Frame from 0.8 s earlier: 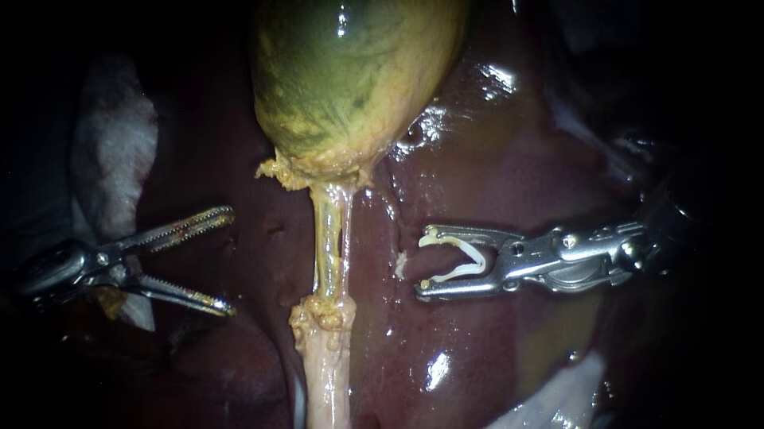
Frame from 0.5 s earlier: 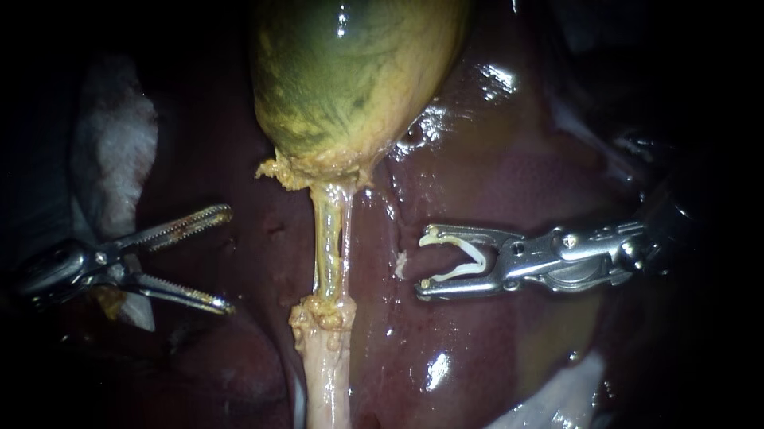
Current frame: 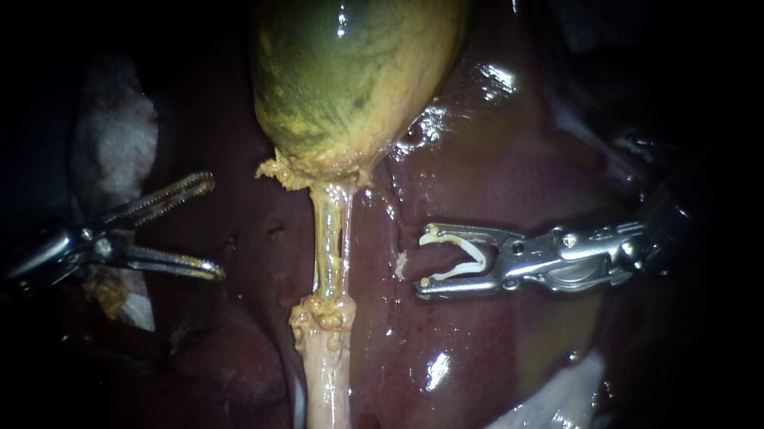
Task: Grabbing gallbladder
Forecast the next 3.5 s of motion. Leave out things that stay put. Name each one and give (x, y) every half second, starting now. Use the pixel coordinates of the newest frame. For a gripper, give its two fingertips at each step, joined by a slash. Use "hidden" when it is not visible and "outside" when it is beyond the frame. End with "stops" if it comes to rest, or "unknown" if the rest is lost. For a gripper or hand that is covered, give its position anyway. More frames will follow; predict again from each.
pale duct and artery: (327, 310) (327, 310) (327, 310) (327, 310) (327, 310) (324, 308) (316, 306) (309, 303)
left gripper: (212, 180)/(223, 274) (242, 161)/(255, 235) (271, 151)/(289, 207) (285, 158)/(304, 192) (292, 172)/(297, 184) (278, 176)/(281, 183) (259, 168)/(261, 175) (246, 156)/(248, 163)

